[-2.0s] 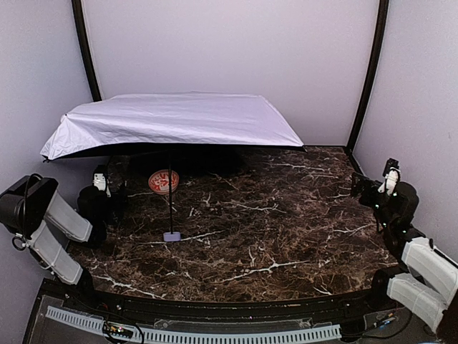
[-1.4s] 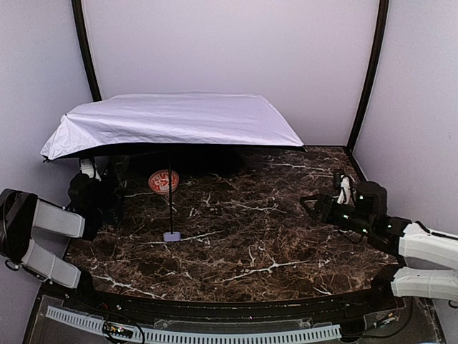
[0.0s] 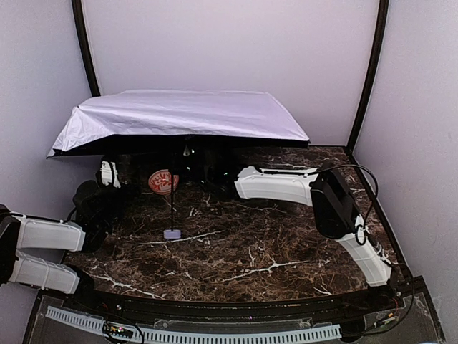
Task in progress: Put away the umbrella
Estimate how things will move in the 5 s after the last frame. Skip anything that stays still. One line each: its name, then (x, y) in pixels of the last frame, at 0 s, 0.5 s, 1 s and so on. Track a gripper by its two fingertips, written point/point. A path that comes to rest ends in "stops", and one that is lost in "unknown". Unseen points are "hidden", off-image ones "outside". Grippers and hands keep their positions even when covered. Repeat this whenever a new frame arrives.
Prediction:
lavender folding umbrella: (179, 128) (193, 116) (211, 103) (229, 90) (229, 106) (229, 123) (229, 101) (228, 99) (225, 94) (221, 115) (222, 131)
robot's left gripper: (117, 164)/(141, 168) (155, 159)/(171, 172) (210, 163)/(204, 180) (230, 182)/(227, 199) (223, 190)/(222, 201) (224, 203)/(224, 204) (230, 216)/(230, 217) (232, 216)/(232, 217) (231, 212)/(232, 213) (224, 213)/(225, 214) (219, 221)/(220, 222)
robot's right gripper: (172, 153)/(173, 153) (192, 140)/(194, 140) (229, 90)/(230, 90) (214, 116)/(214, 116) (211, 115)/(212, 115) (208, 116)/(209, 115) (227, 84)/(243, 90) (237, 81)/(248, 87) (241, 84)/(243, 86) (228, 98)/(232, 99) (220, 129)/(225, 130)

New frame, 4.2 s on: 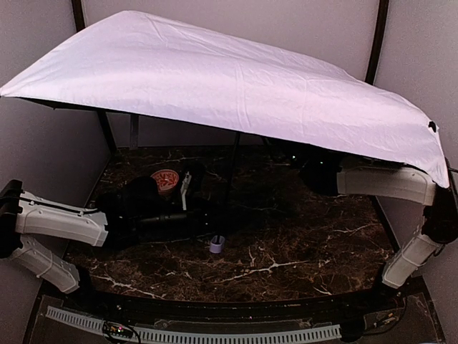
lavender folding umbrella: (225, 95) (219, 128) (225, 127) (230, 124) (228, 138) (225, 135) (227, 113) (231, 106) (231, 107) (231, 110) (227, 126)
robot's left gripper: (231, 211)/(231, 212) (222, 215)/(223, 216) (219, 217)/(220, 218) (222, 200)/(223, 202) (220, 204)/(226, 221) (222, 210)/(222, 211) (225, 213)/(225, 214) stops
robot's right gripper: (239, 86)/(242, 87) (221, 114)/(226, 115) (216, 152)/(222, 152) (209, 171)/(211, 171) (203, 163)/(204, 162) (190, 162)/(192, 159) (209, 112)/(229, 110) (227, 79)/(242, 82) (227, 85)/(242, 87) (228, 82)/(245, 84) (227, 88)/(231, 89)

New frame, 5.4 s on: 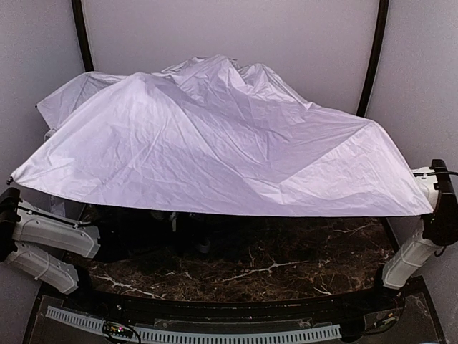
lavender folding umbrella: (220, 148) (231, 151) (233, 165) (239, 188) (270, 150) (312, 134) (298, 152) (293, 145) (286, 154) (249, 212) (261, 167)
robot's left gripper: (213, 226)/(213, 227) (213, 235)/(214, 236) (218, 240)/(218, 241) (229, 205)/(230, 206) (228, 200)/(234, 212) (214, 215)/(219, 236) (230, 223)/(236, 250) (238, 227)/(241, 247) (223, 223)/(223, 223) (229, 214)/(229, 214) (235, 219)/(235, 219)
robot's right gripper: (211, 121)/(215, 121) (216, 140)/(220, 140) (220, 150)/(224, 150) (213, 192)/(217, 191) (243, 163)/(247, 162) (300, 141)/(303, 140) (288, 170)/(291, 168) (281, 162)/(283, 160) (285, 167)/(286, 165) (256, 248)/(256, 244) (278, 166)/(281, 161)

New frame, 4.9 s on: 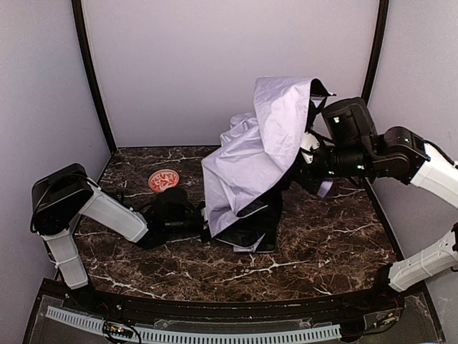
lavender folding umbrella: (261, 166) (258, 173) (296, 131) (249, 209) (241, 235) (244, 237) (245, 239) (245, 240) (246, 238) (240, 239) (220, 244)
robot's left gripper: (235, 219)/(235, 220) (228, 206)/(235, 226) (211, 174)/(227, 206) (205, 172)/(221, 206) (214, 194)/(227, 227) (227, 212)/(230, 220) (242, 231)/(243, 235) (240, 225)/(244, 241) (231, 156)/(248, 167) (235, 202)/(240, 202) (239, 196)/(239, 196)
robot's right gripper: (277, 170)/(279, 166) (278, 173)/(281, 169) (320, 109)/(324, 107) (264, 196)/(265, 192) (251, 244)/(256, 223) (259, 241)/(268, 209) (259, 189)/(279, 180) (246, 211)/(259, 206) (276, 182)/(294, 182) (260, 214)/(262, 214) (234, 206)/(234, 206)

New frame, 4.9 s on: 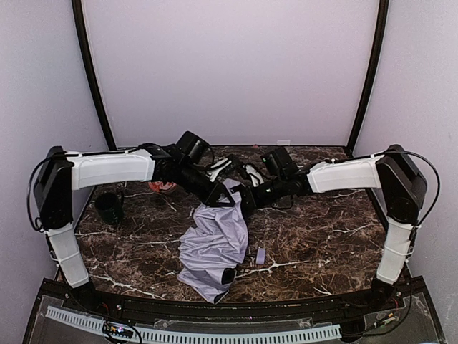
lavender folding umbrella: (220, 244) (221, 246) (227, 253) (229, 256) (229, 255) (230, 254) (230, 254) (238, 260) stops
robot's left gripper: (234, 204)/(234, 204) (251, 210)/(251, 210) (248, 222)/(248, 223) (237, 203)/(245, 217) (220, 183)/(233, 208) (188, 198)/(206, 211) (192, 212)/(211, 217) (233, 220)/(235, 221) (219, 204)/(227, 211) (184, 169)/(205, 179) (197, 178)/(211, 188)
robot's right gripper: (235, 206)/(235, 206) (223, 198)/(224, 198) (241, 196)/(252, 195) (251, 204)/(260, 202) (233, 210)/(241, 208) (234, 214)/(234, 214) (244, 234)/(244, 234) (241, 224)/(241, 224) (247, 216)/(257, 213) (236, 278)/(244, 254) (250, 305)/(250, 304)

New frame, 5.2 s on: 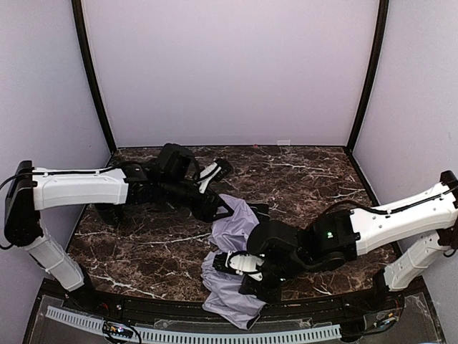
lavender folding umbrella: (240, 260) (240, 260) (243, 247) (234, 246) (231, 243) (232, 242) (234, 242) (237, 237) (238, 236) (235, 232) (233, 229)
robot's left gripper: (222, 203)/(231, 212) (229, 230)/(236, 237) (222, 226)/(230, 233) (214, 199)/(221, 229) (222, 256)/(215, 279) (227, 233)/(227, 234) (230, 240)/(230, 240) (233, 236)/(233, 237) (233, 237)/(234, 238) (230, 231)/(232, 240) (227, 210)/(232, 226)
robot's right gripper: (241, 291)/(241, 291) (245, 214)/(245, 214) (248, 231)/(248, 231) (239, 235)/(239, 235) (236, 234)/(236, 234) (234, 237)/(234, 237) (234, 237)/(236, 234) (256, 222)/(267, 214) (246, 223)/(254, 209) (243, 229)/(243, 229) (241, 231)/(241, 231)

